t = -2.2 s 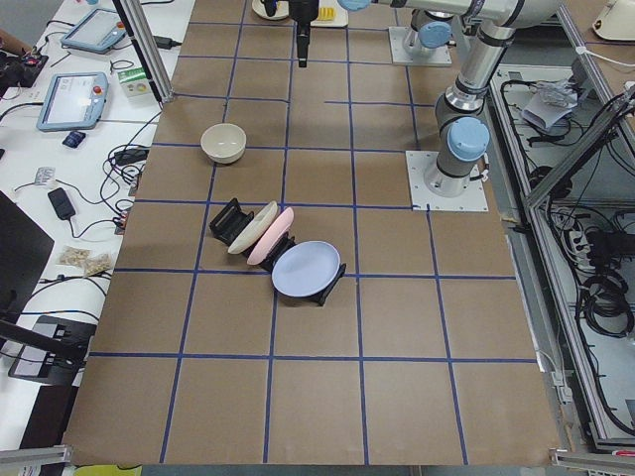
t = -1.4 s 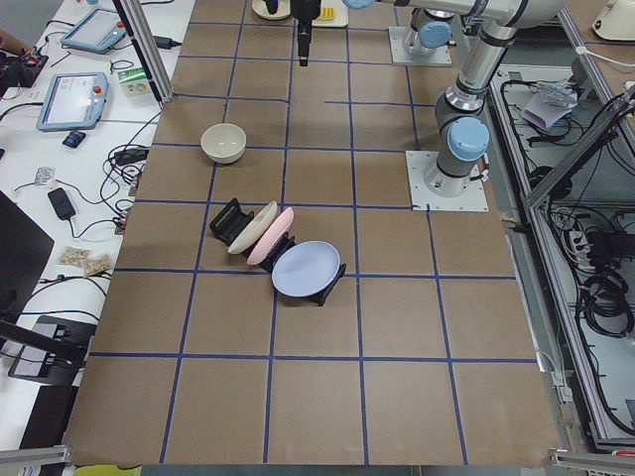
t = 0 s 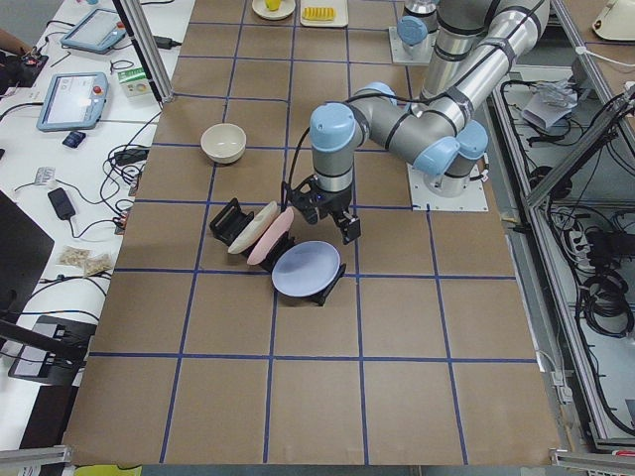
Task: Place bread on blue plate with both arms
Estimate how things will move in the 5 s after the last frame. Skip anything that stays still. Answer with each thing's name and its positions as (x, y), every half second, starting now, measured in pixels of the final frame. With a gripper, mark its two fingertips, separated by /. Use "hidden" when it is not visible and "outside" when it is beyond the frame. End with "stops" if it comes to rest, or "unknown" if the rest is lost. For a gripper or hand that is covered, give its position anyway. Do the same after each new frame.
blue plate: (306, 269) (306, 269) (306, 269) (306, 269) (305, 269) (305, 269) (302, 267) (308, 249) (320, 222) (332, 196) (315, 134)
robot's left gripper: (346, 242)/(325, 220) (345, 283)/(322, 260) (339, 295)/(318, 273) (332, 295)/(313, 273) (329, 295)/(312, 277) (319, 292)/(315, 288) (311, 287)/(311, 287) (316, 281)/(316, 281) (330, 270)/(330, 270) (347, 218)/(347, 218) (324, 140)/(324, 140)
robot's right gripper: outside outside (313, 6)/outside (315, 13)/(317, 1) (316, 16)/(317, 5) (317, 20)/(318, 9) (317, 22)/(319, 11) (318, 18)/(318, 16) (314, 4)/(314, 2) outside outside

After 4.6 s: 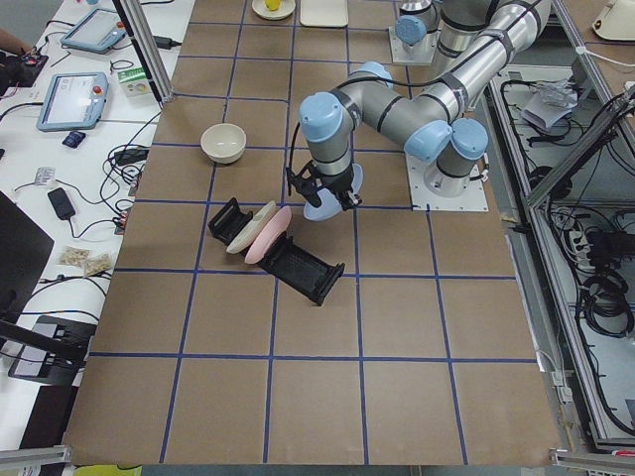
blue plate: (333, 192) (312, 125) (293, 94) (296, 88) (299, 92) stops
yellow ridged bread: hidden hidden hidden (301, 1) (300, 13) (299, 32) (301, 56) (304, 81) (304, 94) (304, 97) (304, 100)
robot's left gripper: (345, 208)/(345, 208) (321, 133)/(321, 133) (298, 107)/(298, 107) (301, 103)/(301, 103) (302, 109)/(301, 106) (289, 104)/(283, 84) (296, 86)/(296, 66) (303, 77)/(306, 58) (296, 76)/(299, 57) (291, 76)/(295, 58) (291, 77)/(294, 59)
robot's right gripper: outside outside outside (299, 3)/(299, 2) (301, 20)/(301, 19) (295, 45)/(296, 44) (293, 78)/(293, 76) (299, 95)/(299, 93) (306, 100)/(306, 97) (302, 103)/(305, 90) (297, 90)/(301, 76)

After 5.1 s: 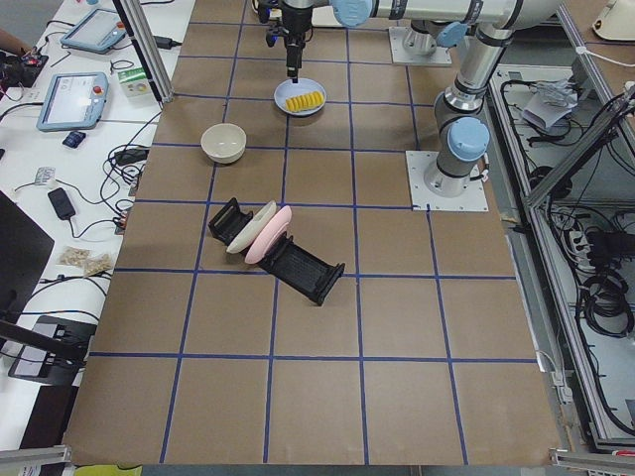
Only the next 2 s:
robot's right gripper: (296, 82)/(300, 69) (290, 37)/(295, 23) outside outside outside

